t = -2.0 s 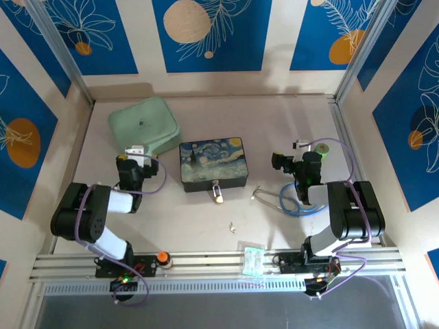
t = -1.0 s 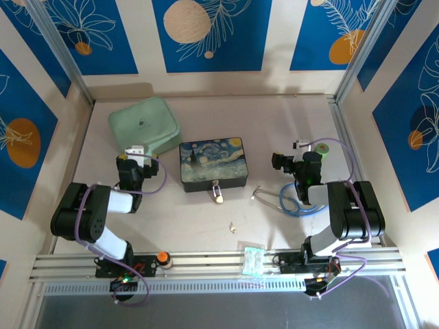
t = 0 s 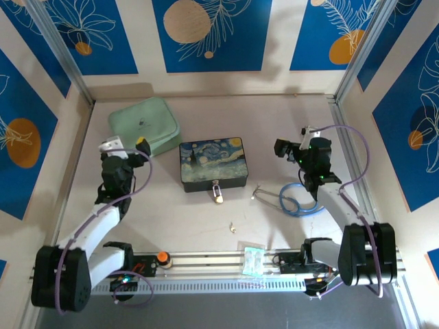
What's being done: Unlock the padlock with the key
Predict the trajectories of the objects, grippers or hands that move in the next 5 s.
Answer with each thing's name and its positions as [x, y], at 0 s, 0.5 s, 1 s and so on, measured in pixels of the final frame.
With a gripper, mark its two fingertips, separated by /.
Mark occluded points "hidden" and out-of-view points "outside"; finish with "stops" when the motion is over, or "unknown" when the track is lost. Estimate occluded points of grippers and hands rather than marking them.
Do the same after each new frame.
small metal key: [233, 228] [233, 228] [233, 228] [233, 228] hidden hidden hidden hidden [227, 218] [229, 214] [229, 211]
robot's left gripper: [116, 147]/[140, 140] [152, 163]/[169, 152] [181, 186]/[201, 180] [192, 199]/[211, 195] [191, 201]/[210, 196] [189, 203]/[208, 197] [190, 202]/[207, 196] [203, 199]/[215, 194] [216, 203]/[225, 198] [230, 205]/[236, 202] [233, 204]/[233, 203]
robot's right gripper: [281, 141]/[304, 144] [266, 157]/[285, 163] [240, 196]/[258, 195] [235, 220]/[248, 218] [230, 229]/[239, 227] [229, 229]/[235, 228] [231, 228]/[232, 228] [232, 223]/[232, 223] [229, 218]/[229, 218] [230, 212]/[230, 212] [231, 210]/[232, 210]

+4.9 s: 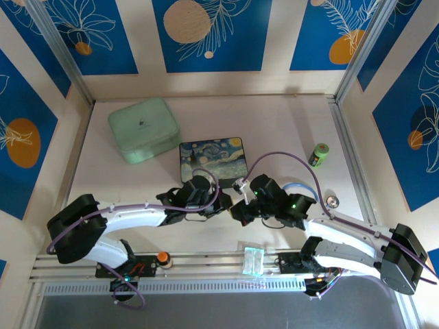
small metal key: [229, 212] [228, 208] [228, 187] [225, 181] [225, 178] [230, 180] [230, 180] [227, 171] [226, 170] [227, 172] [232, 177]
robot's left gripper: [233, 204]/[233, 204] [229, 199]/[230, 199] [227, 179]/[227, 179] [225, 168]/[225, 168] [224, 165]/[224, 165] [229, 167]/[232, 165] [232, 169]/[232, 169] [225, 161]/[225, 161] [224, 158]/[224, 158] [221, 161]/[227, 155] [211, 158]/[223, 151]
robot's right gripper: [231, 210]/[231, 210] [232, 210]/[235, 209] [228, 188]/[235, 189] [226, 175]/[227, 176] [225, 173]/[225, 173] [232, 177]/[232, 177] [232, 176]/[235, 179] [228, 170]/[230, 174] [226, 169]/[226, 169] [227, 171]/[227, 171] [236, 173]/[236, 173]

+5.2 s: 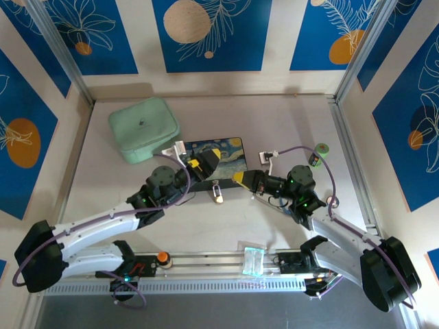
small metal key: [234, 180] [234, 183] [241, 190] [242, 192] [243, 196] [240, 200] [233, 199] [229, 194] [227, 191] [226, 189] [226, 188]
brass padlock: [217, 195] [217, 195] [217, 195] hidden hidden hidden [218, 189] [217, 186] [216, 183] stops
robot's left gripper: [205, 158]/[217, 151] [203, 173]/[216, 168] [204, 194]/[219, 192] [211, 197]/[222, 197] [216, 197]/[221, 197] [218, 196]/[220, 195] [219, 191]/[220, 189] [218, 187]/[219, 186] stops
robot's right gripper: [235, 175]/[235, 175] [236, 178]/[236, 178] [243, 188]/[243, 188] [245, 189]/[245, 189] [246, 193]/[246, 193] [246, 201]/[246, 201] [235, 199]/[236, 199] [234, 192]/[234, 192] [232, 190]/[232, 191] [232, 187]/[232, 187] [231, 186]/[231, 186]

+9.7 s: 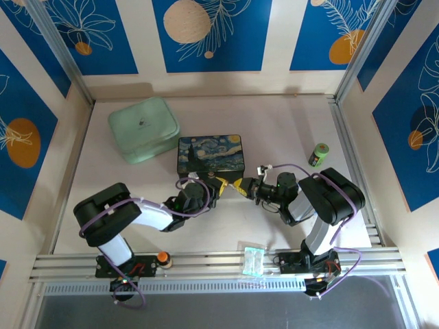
small metal key: [231, 185] [234, 183] [236, 183] [238, 183] [239, 183] [240, 182] stops
brass padlock: [220, 180] [224, 178] [226, 176] [228, 175] [230, 173] stops
Starry Night tin box: [211, 159] [214, 158] [217, 157] [219, 157] stops
robot's left gripper: [223, 183]/[223, 182] [227, 180]/[227, 179] [229, 178]/[229, 177] [230, 177]/[230, 176] [232, 174]/[232, 173] stops
robot's right gripper: [235, 183]/[235, 183] [238, 181]/[238, 181] [239, 181]/[239, 181] [241, 183]/[241, 183] [243, 182]/[243, 182] [244, 181]/[244, 181] stops

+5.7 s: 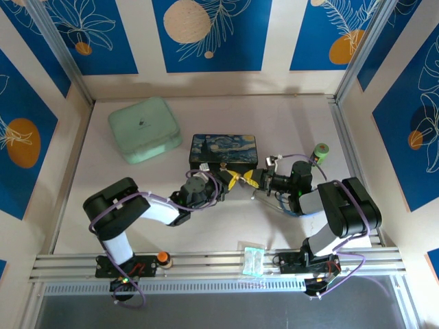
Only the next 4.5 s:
small metal key: [242, 179] [239, 179] [238, 187] [239, 188] [239, 188] [235, 193] [224, 197] stops
brass padlock: [233, 173] [230, 175] [229, 182] [230, 183] [230, 184] [227, 188] [219, 189] stops
robot's left gripper: [235, 176]/[235, 175] [233, 177]/[233, 176] [233, 184]/[233, 184] [233, 185]/[233, 184] [233, 187]/[233, 186] [230, 191]/[230, 190] [220, 194]/[221, 193] stops
robot's right gripper: [245, 175]/[245, 175] [240, 176]/[240, 176] [244, 188]/[246, 190] [245, 197]/[245, 197] [242, 192]/[242, 192] [240, 193]/[244, 193] [235, 196]/[248, 189] [227, 205]/[235, 196] [225, 199]/[229, 195] [226, 198]/[228, 196]

